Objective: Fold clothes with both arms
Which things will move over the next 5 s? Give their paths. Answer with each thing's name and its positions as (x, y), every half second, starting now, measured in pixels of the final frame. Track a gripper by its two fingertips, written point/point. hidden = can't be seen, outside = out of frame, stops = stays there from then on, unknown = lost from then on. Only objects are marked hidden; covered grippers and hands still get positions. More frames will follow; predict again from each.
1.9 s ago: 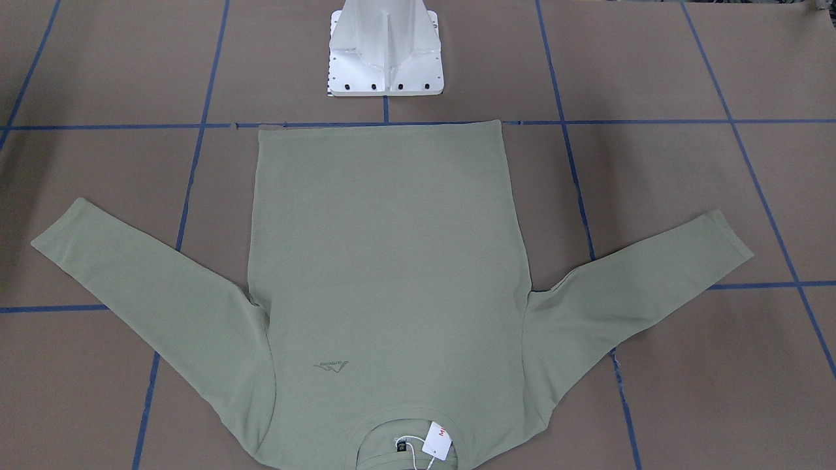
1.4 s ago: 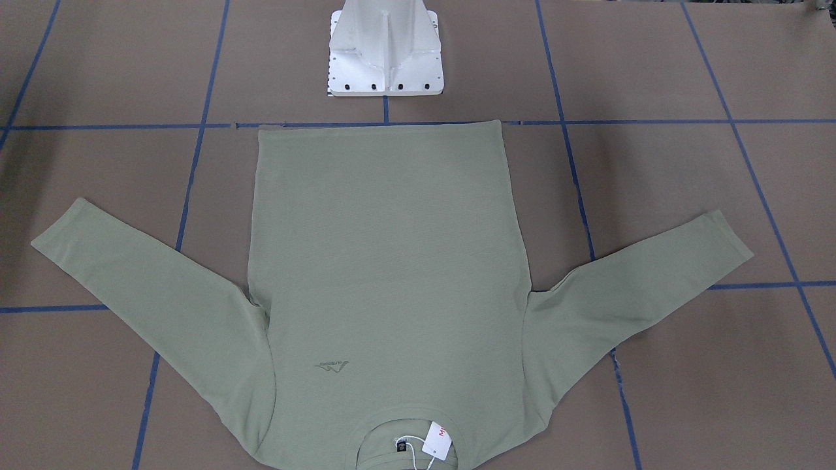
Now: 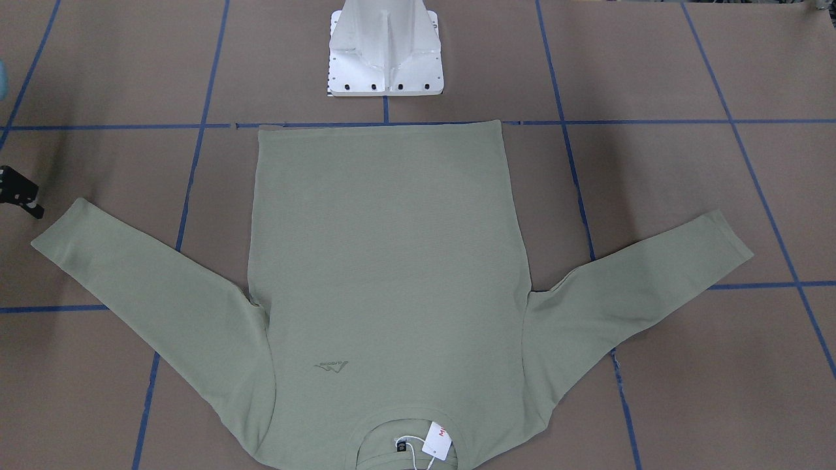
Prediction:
olive green long-sleeve shirt: (391, 305) (391, 305) (391, 305) (391, 305) (391, 305) (394, 306) (403, 307) (412, 308) (422, 307) (432, 304) (432, 304)
robot's right gripper: (25, 212)/outside (69, 221)/(20, 231) (75, 222)/(27, 231) (77, 221)/(37, 229) (65, 224)/(63, 224) (62, 220)/(60, 220) (95, 248)/(93, 249) (202, 279)/(200, 280) (372, 304)/(369, 305) (484, 262)/(481, 264) (488, 261)/(486, 262)

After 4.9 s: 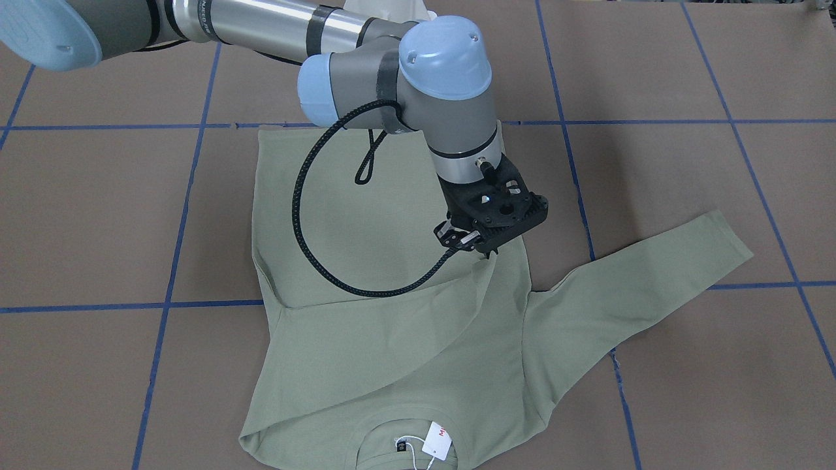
robot's left gripper: outside outside outside outside/(831, 238) (795, 234)/(755, 234) (763, 225)/(727, 232) (761, 232)/(726, 242) (754, 232)/(718, 241) (748, 233)/(717, 241) (740, 237)/(721, 242) (728, 240)/(727, 240)
robot's right gripper: (489, 258)/(487, 259) (516, 250)/(509, 254) (546, 228)/(498, 249) (475, 246)/(417, 256) (317, 264)/(253, 270) (161, 238)/(90, 248) (109, 214)/(40, 226) stops

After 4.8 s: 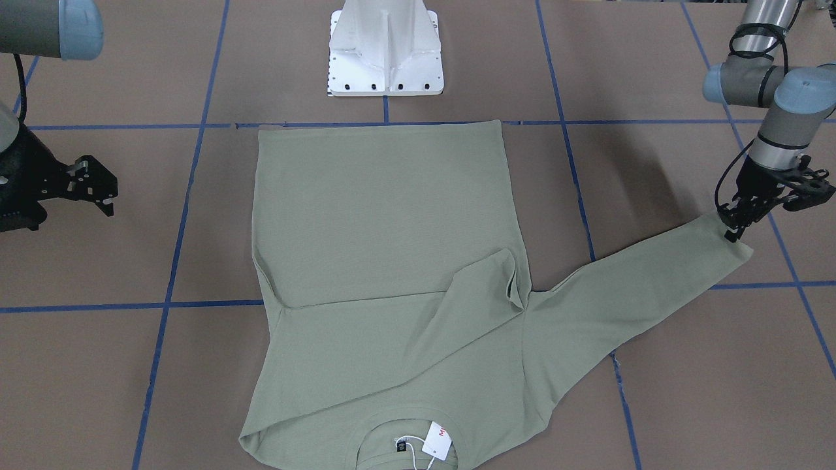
olive green long-sleeve shirt: (432, 304) (427, 305) (422, 306) (413, 306) (401, 304) (393, 303) stops
robot's left gripper: (732, 240)/(726, 242) (712, 237)/(712, 237) (657, 267)/(656, 267) (612, 327)/(611, 327) (450, 321)/(448, 321) (328, 252)/(326, 252) (311, 244)/(310, 245) (282, 227)/(262, 231) (330, 230)/(281, 237) (435, 200)/(387, 199) (519, 175)/(473, 170)
robot's right gripper: (109, 212)/(41, 224) (106, 210)/(37, 223) (82, 185)/(15, 195) (56, 173)/outside (52, 175)/outside (49, 180)/outside (50, 182)/outside (52, 183)/outside (57, 184)/outside (116, 190)/(62, 195) (209, 160)/(162, 162)

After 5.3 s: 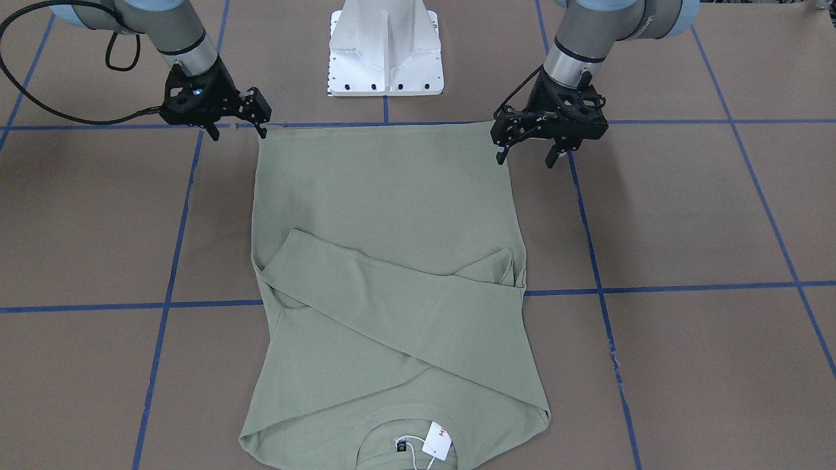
robot's left gripper: (542, 168)/(497, 164) (544, 165)/(499, 161) (542, 163)/(497, 159) (540, 163)/(495, 158) (538, 161)/(494, 156) (537, 160)/(492, 155) (537, 160)/(492, 154) (535, 160)/(490, 154) (538, 160)/(495, 158) (501, 121)/(464, 125) (500, 124)/(466, 131)
robot's right gripper: (256, 141)/(212, 143) (272, 138)/(230, 140) (284, 132)/(243, 135) (291, 139)/(250, 141) (290, 140)/(250, 141) (285, 142)/(250, 143) (279, 143)/(257, 144) (271, 142)/(269, 142) stops

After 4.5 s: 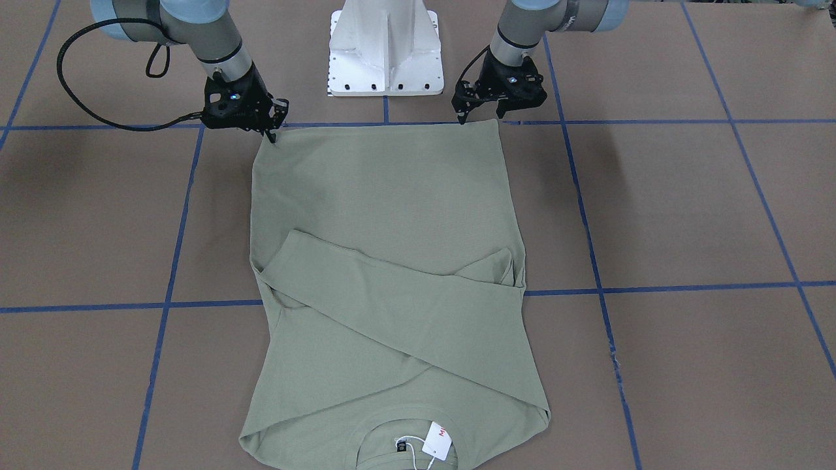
olive green long-sleeve shirt: (392, 303) (392, 303) (392, 303) (392, 303) (391, 300) (391, 297) (380, 240) (370, 182) (371, 200) (373, 222) (376, 248)
robot's left gripper: (500, 120)/(463, 125) (500, 125)/(466, 131) (505, 128)/(474, 135) (502, 130)/(478, 136) (490, 133)/(489, 134) (491, 123)/(490, 123) (489, 90)/(487, 90) (479, 13)/(478, 13) (480, 25)/(479, 25) (500, 78)/(499, 78) (514, 152)/(513, 152)
robot's right gripper: (273, 141)/(272, 142) (274, 143)/(272, 143) (273, 144)/(271, 144) (272, 144)/(271, 144) (272, 144)/(270, 144) (268, 136)/(267, 136) (244, 86)/(242, 86) (227, 26)/(226, 26) (237, 73)/(236, 74) (237, 145)/(236, 145) (246, 216)/(244, 216)

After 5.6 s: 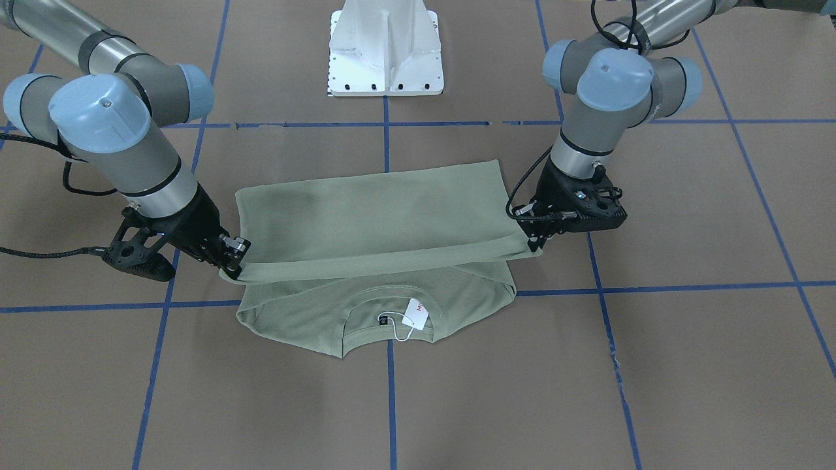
robot's left gripper: (529, 241)/(528, 241) (531, 264)/(530, 264) (521, 273)/(520, 273) (523, 284)/(522, 284) (537, 293)/(536, 294) (538, 295)/(536, 296) (545, 291)/(518, 297) (548, 287)/(512, 295) (540, 274)/(503, 279) (535, 265)/(497, 270) (534, 265)/(497, 270)
robot's right gripper: (239, 271)/(238, 271) (232, 291)/(230, 291) (235, 308)/(234, 308) (226, 319)/(224, 318) (233, 326)/(231, 325) (235, 332)/(233, 332) (237, 334)/(232, 332) (248, 334)/(218, 325) (259, 264)/(216, 256) (254, 218)/(214, 212) (261, 211)/(232, 208)

